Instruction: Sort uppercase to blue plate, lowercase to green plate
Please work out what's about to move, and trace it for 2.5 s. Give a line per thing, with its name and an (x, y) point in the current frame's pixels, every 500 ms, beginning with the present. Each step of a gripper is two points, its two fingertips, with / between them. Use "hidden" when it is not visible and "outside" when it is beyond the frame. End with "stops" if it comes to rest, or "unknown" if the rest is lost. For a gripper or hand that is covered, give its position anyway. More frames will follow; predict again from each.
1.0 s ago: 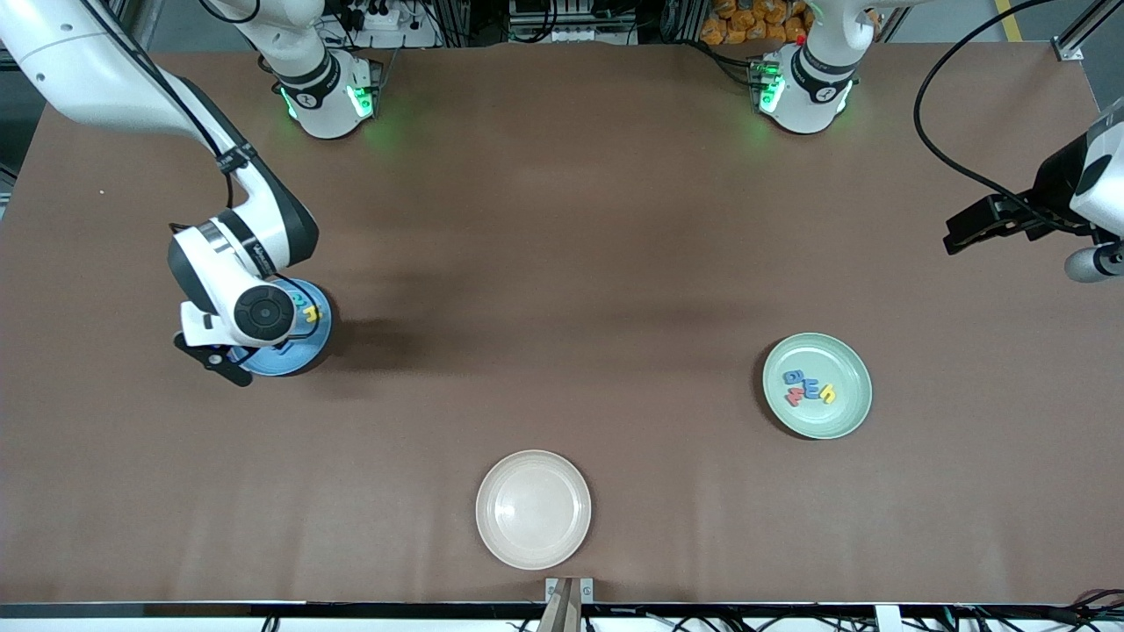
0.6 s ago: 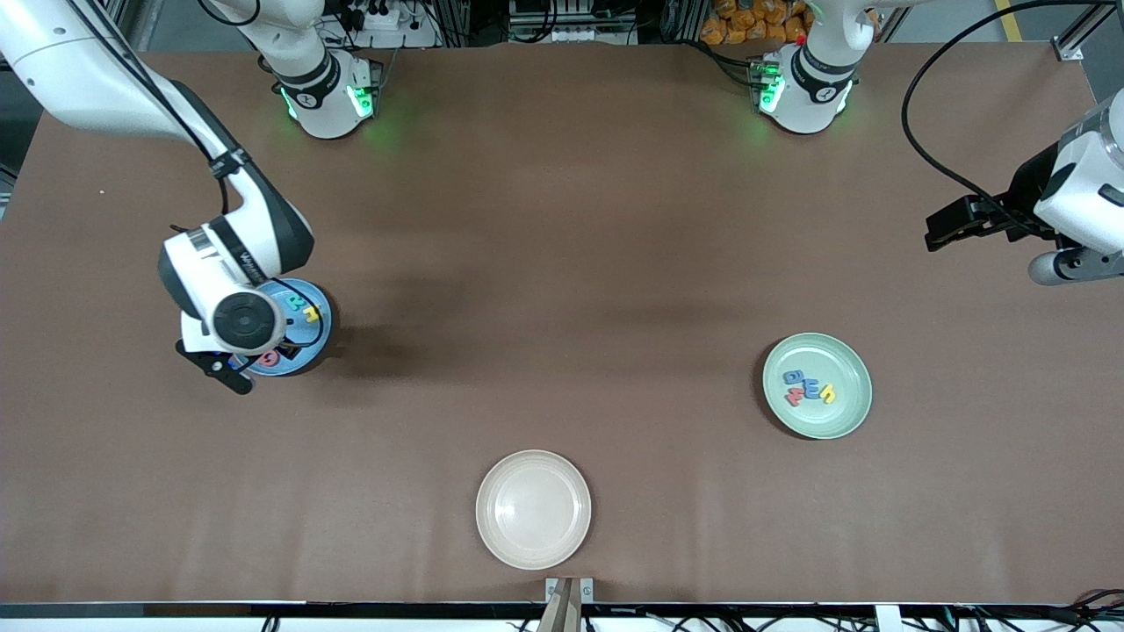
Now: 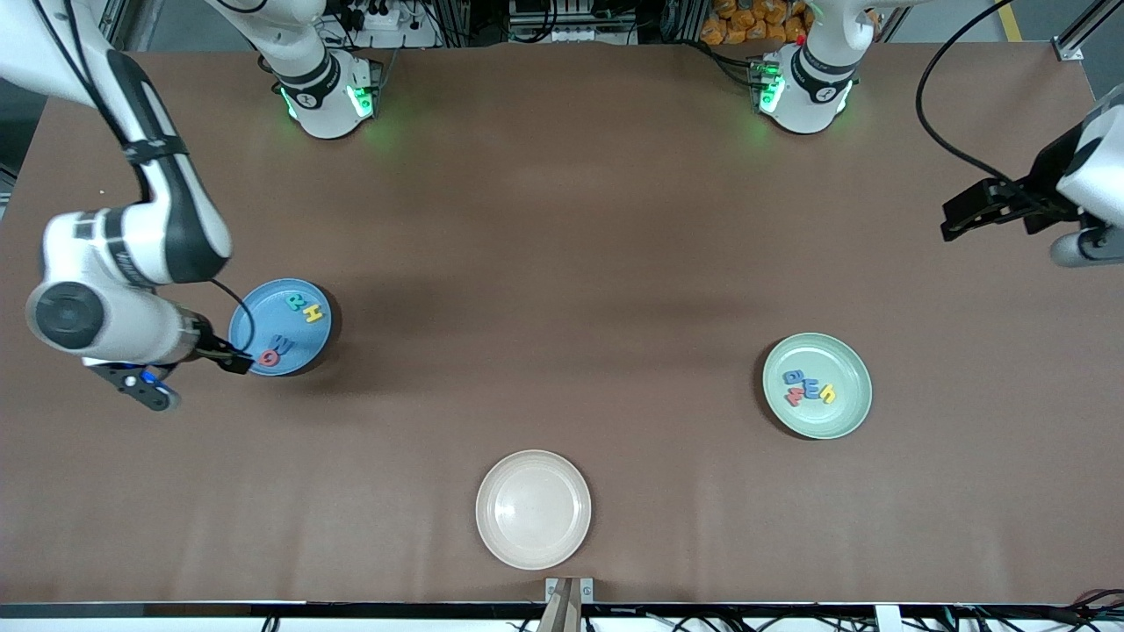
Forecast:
robot's left gripper: (947, 235)/(1023, 227) (975, 220)/(1053, 209) stops
robot's right gripper: (202, 329)/(245, 358) (153, 325)/(202, 344) (126, 290)/(182, 297) (36, 256)/(102, 263) (57, 237)/(128, 237) (53, 231)/(125, 230)

